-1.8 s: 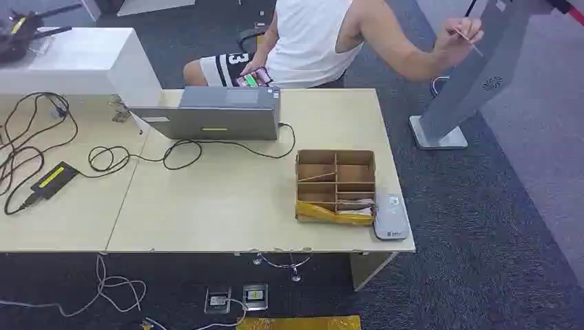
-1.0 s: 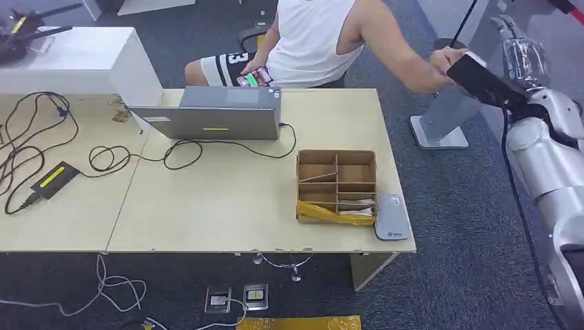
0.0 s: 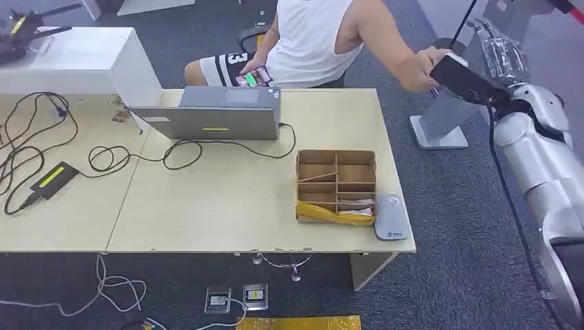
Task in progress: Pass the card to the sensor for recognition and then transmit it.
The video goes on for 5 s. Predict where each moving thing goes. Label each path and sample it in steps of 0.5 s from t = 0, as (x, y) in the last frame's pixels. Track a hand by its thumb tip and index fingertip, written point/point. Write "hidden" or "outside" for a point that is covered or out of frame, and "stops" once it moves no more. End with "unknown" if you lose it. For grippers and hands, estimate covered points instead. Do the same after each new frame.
yellow printed card: hidden (464, 55) (463, 58) (435, 122) (422, 168) (419, 177) (416, 190) (413, 204) (409, 212) (410, 208) (423, 172)
smartphone: (254, 78) (253, 78) (215, 77) hidden hidden (190, 85) (207, 84) (223, 84) stops
robot hand: (458, 64)/(469, 22) (458, 61)/(460, 47) (456, 64)/(459, 50) (434, 127)/(437, 113) (424, 171)/(427, 155) (416, 183)/(418, 167) (412, 196)/(412, 181) (408, 209)/(407, 196) (405, 216)/(405, 203) (405, 213)/(405, 199) (418, 178)/(419, 162)
human hand on the left: (241, 73)/(247, 85) (239, 73)/(246, 85) (201, 66)/(201, 78) (183, 82)/(189, 89) (169, 86)/(180, 92) (178, 79)/(182, 89) (193, 77)/(199, 88) (205, 75)/(214, 87) stops
human hand on the right: (438, 71)/(449, 60) (441, 58)/(447, 48) (326, 126)/(324, 131) (333, 136)/(337, 144) (334, 139)/(339, 147) (330, 138)/(333, 147) (325, 136)/(328, 146) (320, 135)/(324, 145) (320, 135)/(324, 146) (321, 135)/(324, 146) (330, 127)/(332, 139)

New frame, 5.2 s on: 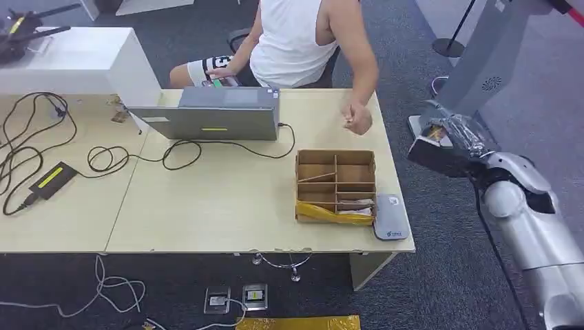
yellow printed card: (435, 135) (427, 67) (412, 88) (348, 121) (322, 134) stops
smartphone: (219, 84) (220, 84) (219, 84) (221, 85) (224, 75) (228, 59) (230, 51) (231, 49) (230, 51) stops
robot hand: (429, 141)/(431, 124) (423, 75)/(427, 52) (407, 96)/(411, 77) (403, 98)/(414, 60) (381, 101)/(396, 47) (358, 150)/(365, 92) (353, 191)/(353, 136) (354, 207)/(352, 156) (354, 213)/(353, 164) (349, 216)/(351, 169) (346, 217)/(347, 173)
human hand on the left: (208, 72)/(211, 86) (208, 73)/(212, 86) (206, 73)/(211, 86) (206, 76)/(212, 86) (210, 65)/(218, 80) (218, 46)/(221, 66) (220, 38)/(222, 58) (218, 36)/(223, 56) (224, 40)/(224, 59) (221, 41)/(225, 60) (219, 41)/(225, 61)
human hand on the right: (345, 112)/(346, 125) (417, 69)/(423, 80) (406, 81)/(405, 92) (351, 114)/(352, 123) (332, 128)/(334, 137) (332, 130)/(335, 139) (330, 131)/(332, 139) stops

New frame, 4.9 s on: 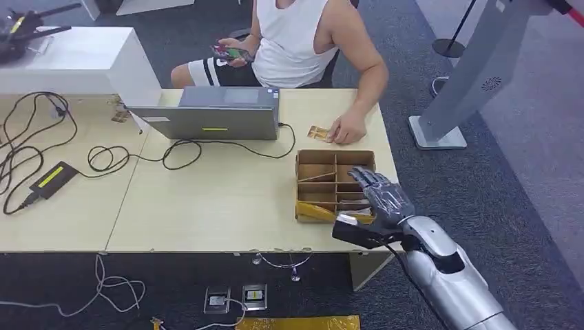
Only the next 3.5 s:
pale printed card: (357, 202) (357, 202) (357, 202) (358, 203) (358, 204) (367, 181) (382, 142) (397, 104)
robot hand: (347, 217)/(349, 172) (343, 215)/(343, 176) (343, 217)/(341, 180) (347, 213)/(346, 186) (350, 209)/(351, 193) (361, 185)/(363, 171) (377, 148)/(380, 131) (393, 111)/(397, 92)
human hand on the right: (329, 131)/(329, 140) (329, 132)/(329, 140) (329, 132)/(329, 140) (330, 132)/(330, 140) (330, 132)/(330, 140) (344, 122)/(343, 131) (366, 104)/(363, 114) (389, 86)/(384, 98)

